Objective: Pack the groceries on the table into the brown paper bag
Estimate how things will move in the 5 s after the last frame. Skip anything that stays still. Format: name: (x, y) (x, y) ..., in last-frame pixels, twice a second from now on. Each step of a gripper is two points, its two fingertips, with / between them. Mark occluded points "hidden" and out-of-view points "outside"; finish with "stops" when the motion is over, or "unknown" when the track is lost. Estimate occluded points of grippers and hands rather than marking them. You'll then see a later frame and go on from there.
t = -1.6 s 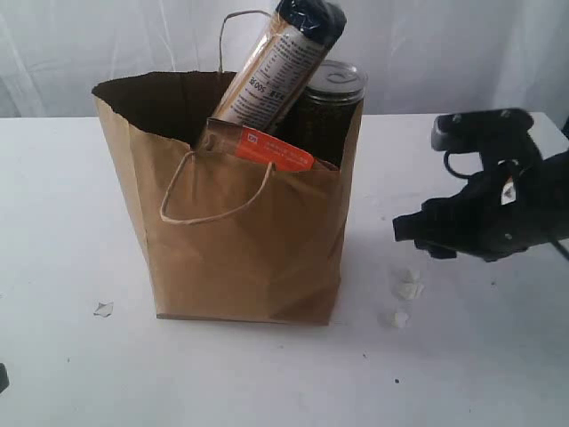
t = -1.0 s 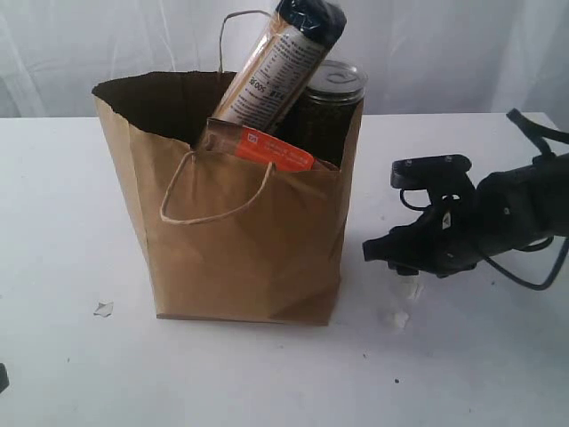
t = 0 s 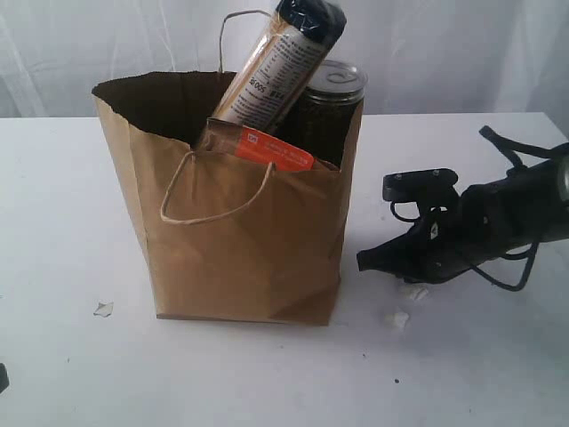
small white wrapped candy: hidden hidden hidden (460, 72) (384, 63) (332, 90) hidden hidden hidden hidden hidden
robot's right gripper: (400, 268)/(407, 268) (404, 219)/(411, 218) (463, 135)/(470, 134) (448, 86)/(456, 85) (372, 58)/(379, 56) (318, 124)/(325, 122) (301, 115)/(307, 113) (297, 116)/(303, 114) (291, 143)/(297, 139) (271, 147)/(311, 124) (350, 43)/(400, 14)

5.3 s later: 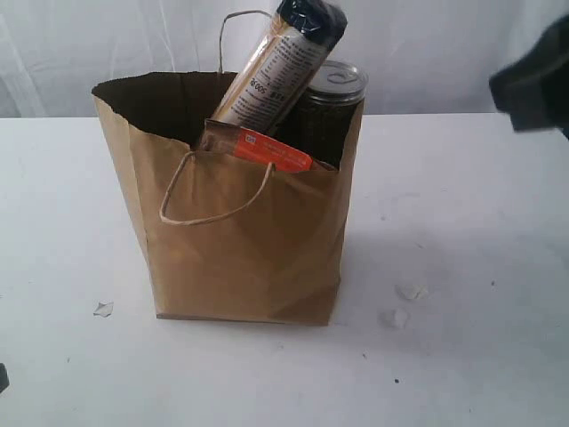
small white wrapped candy: (412, 291) (412, 291) (412, 291) (412, 291) (412, 291) hidden hidden hidden hidden hidden (227, 32)
robot's right gripper: (494, 90)/(553, 66) (476, 256)/(528, 241) (437, 258)/(481, 264) (393, 275)/(430, 282) (402, 268)/(438, 275) (400, 283)/(435, 290) (412, 286)/(421, 287) (432, 201)/(437, 201) (507, 98)/(514, 98) (396, 42)/(401, 41) (224, 21)/(229, 18)

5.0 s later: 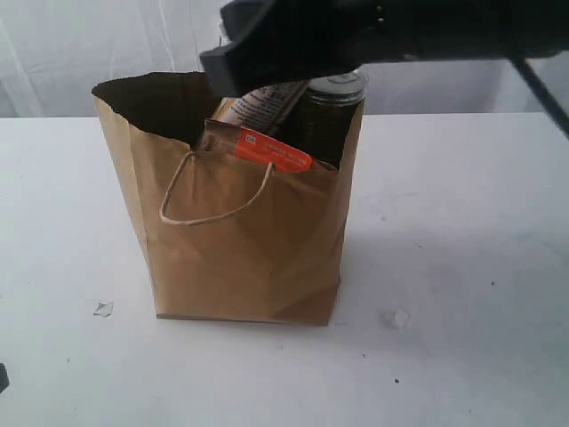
robot's right gripper: (224, 21)/(229, 18) (174, 59)/(179, 56) (146, 75)/(150, 72) (123, 102)/(164, 81) (112, 87)/(171, 61) (228, 36)/(293, 8) (448, 103)/(516, 79) (508, 275)/outside (425, 304)/(474, 302) (391, 294)/(435, 294) (375, 317)/(418, 316)

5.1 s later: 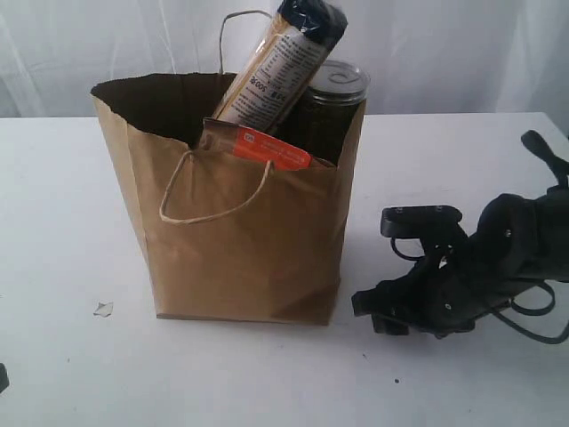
small white wrapped candy: hidden hidden hidden (410, 77) (349, 73) hidden hidden hidden hidden hidden hidden
robot's right gripper: (376, 321)/(418, 320) (386, 317)/(401, 316) (416, 246)/(423, 244) (450, 123)/(457, 120) (326, 78)/(333, 74) (284, 93)/(290, 90) (289, 104)/(294, 101) (218, 73)/(224, 68) (163, 59)/(168, 55) (145, 78)/(150, 74) (133, 77)/(138, 73)

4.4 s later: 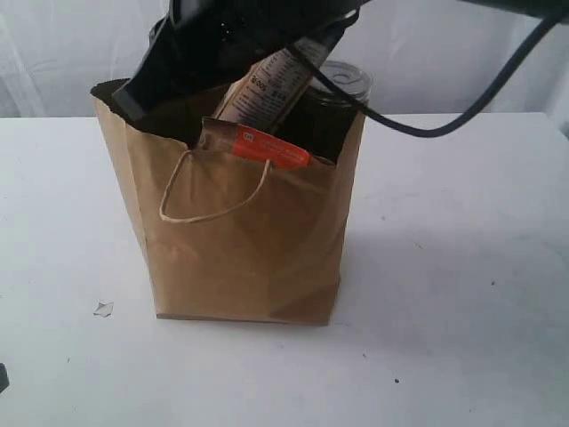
robot's right gripper: (149, 74)/(154, 71) (129, 75)/(134, 71) (156, 93)/(159, 89) (150, 113)/(170, 90) (160, 11)/outside outside (476, 75)/(476, 75) (500, 274)/(500, 274) (486, 329)/(486, 329) (560, 322)/(560, 322) outside

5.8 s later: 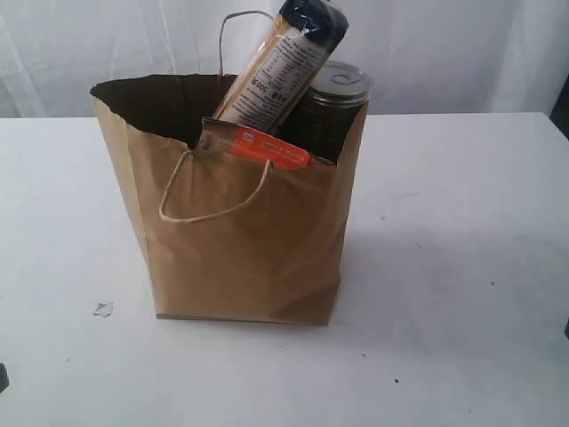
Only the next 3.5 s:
robot's right gripper: outside outside (566, 342)/(566, 342) (564, 349)/(564, 349) stops

